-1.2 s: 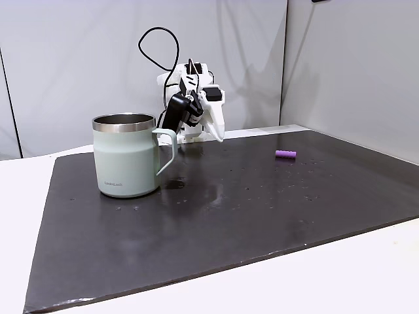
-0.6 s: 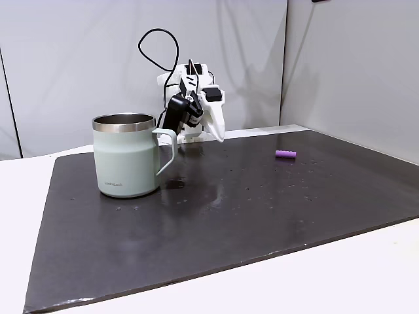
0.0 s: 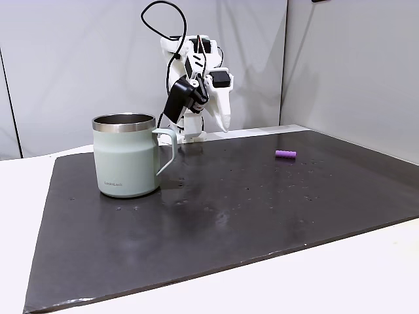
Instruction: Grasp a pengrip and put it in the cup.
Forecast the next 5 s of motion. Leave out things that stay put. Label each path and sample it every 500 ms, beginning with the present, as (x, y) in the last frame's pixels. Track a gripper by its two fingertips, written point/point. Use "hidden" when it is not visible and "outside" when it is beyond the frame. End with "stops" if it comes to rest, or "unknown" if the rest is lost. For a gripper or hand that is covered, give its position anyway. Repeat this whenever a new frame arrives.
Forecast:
purple pen grip: (285, 154) (285, 154) (285, 154) (285, 154) (285, 154) (285, 154) (285, 154) (284, 154) (265, 141) (223, 110) (180, 82)
white robot gripper: (226, 132)/(228, 129) (249, 147)/(252, 143) (279, 156)/(282, 152) (284, 150)/(294, 144) (286, 147)/(298, 140) (283, 153)/(292, 146) (284, 160)/(292, 153) (288, 159)/(292, 152) (268, 146)/(271, 141) (222, 115)/(229, 111) (175, 87)/(184, 85)

